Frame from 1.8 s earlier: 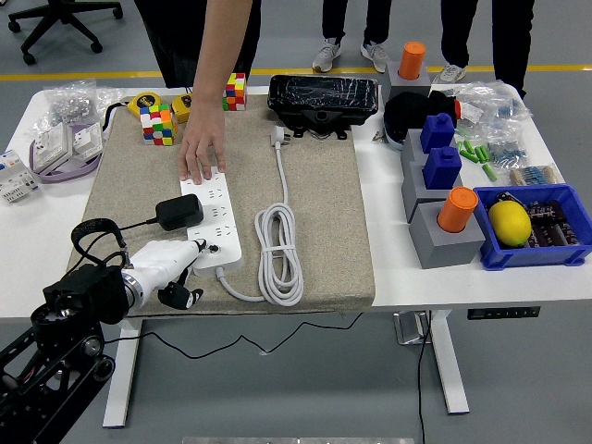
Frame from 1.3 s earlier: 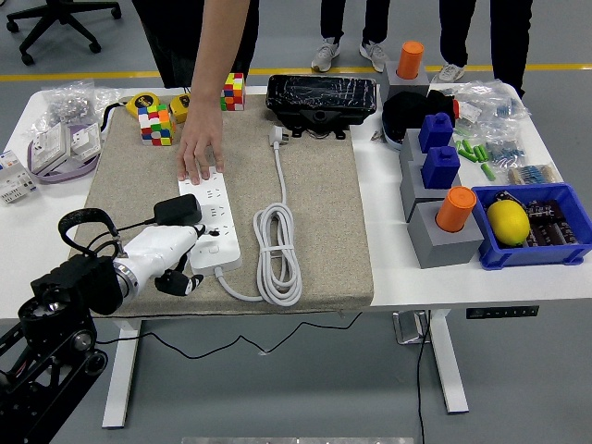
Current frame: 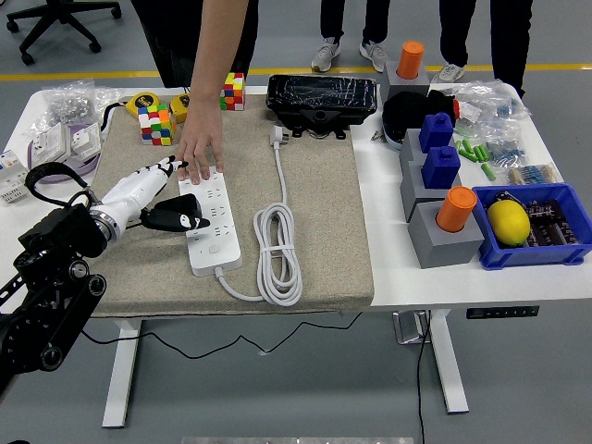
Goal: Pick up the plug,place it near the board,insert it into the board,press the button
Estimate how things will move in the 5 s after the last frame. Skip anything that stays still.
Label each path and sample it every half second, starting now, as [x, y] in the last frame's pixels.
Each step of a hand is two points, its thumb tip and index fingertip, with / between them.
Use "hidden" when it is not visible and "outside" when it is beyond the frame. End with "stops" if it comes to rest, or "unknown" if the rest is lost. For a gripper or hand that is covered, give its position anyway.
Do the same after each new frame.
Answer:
black power adapter plug: [178, 211] [178, 211] [178, 211] [179, 211] [180, 211] [180, 210] [174, 196] [157, 198] [138, 205] [142, 221] [141, 227]
left robot hand: [207, 223]/[186, 164] [193, 227]/[176, 179] [189, 230]/[177, 187] [186, 231]/[179, 192] [189, 227]/[181, 193] [189, 226]/[180, 193] [184, 211]/[172, 178] [168, 213]/[154, 181] [150, 221]/[133, 190] [153, 237]/[139, 204] [151, 241]/[139, 209]
human hand: [220, 170]/[206, 178] [220, 170]/[206, 178] [220, 170]/[206, 178] [220, 170]/[206, 178] [220, 170]/[206, 178] [221, 171]/[206, 178] [221, 171]/[206, 179] [221, 169]/[206, 178] [220, 166]/[206, 178] [83, 7]/[61, 17] outside

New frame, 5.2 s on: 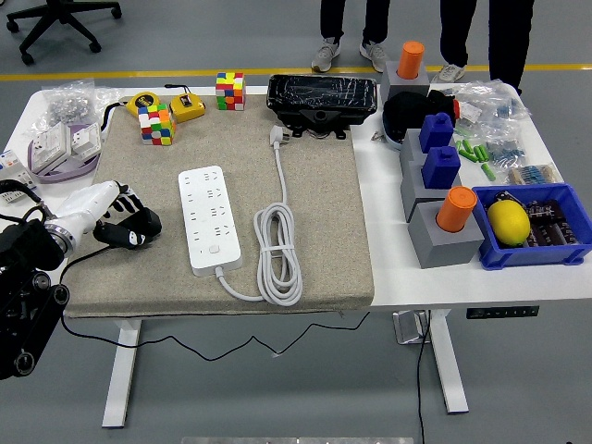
left robot hand: [150, 239]/[142, 207] [149, 228]/[142, 196] [173, 179]/[149, 138] [117, 139]/[129, 129] [81, 131]/[115, 130] [70, 130]/[109, 132] [61, 128]/[103, 132] [56, 128]/[98, 132] stops

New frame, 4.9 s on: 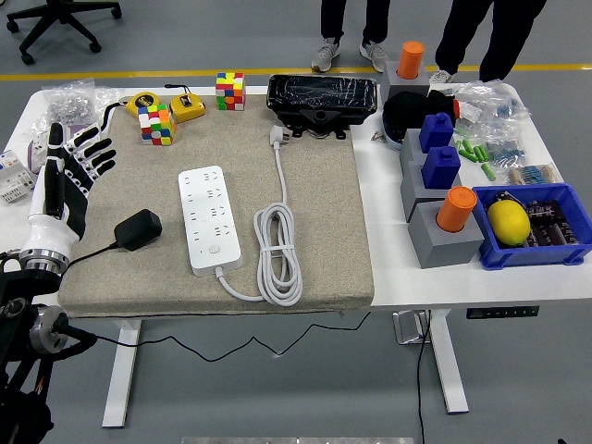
left robot hand: [56, 125]/[96, 130] [61, 127]/[99, 133] [66, 129]/[103, 135] [69, 129]/[105, 136] [69, 129]/[104, 135] [69, 128]/[103, 135] [67, 127]/[102, 133] [68, 127]/[102, 133] [72, 129]/[105, 134] [76, 131]/[106, 136] [72, 127]/[101, 130]

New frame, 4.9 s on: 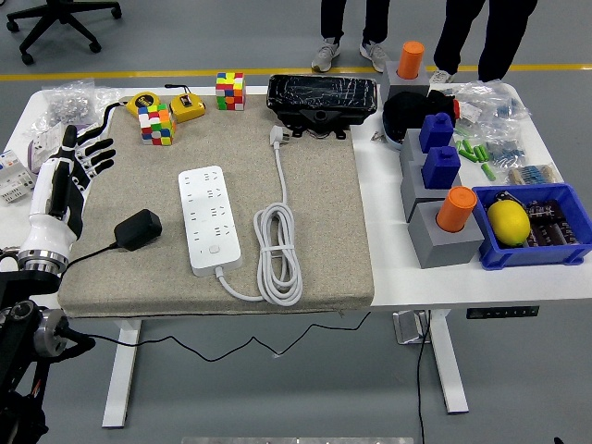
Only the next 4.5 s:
left robot hand: [72, 128]/[102, 130] [72, 126]/[98, 129] [73, 125]/[96, 127] [79, 126]/[98, 127] [84, 129]/[98, 127] [88, 130]/[101, 128] [92, 129]/[101, 127] [94, 129]/[100, 125] [97, 130]/[101, 125] [101, 131]/[103, 125]

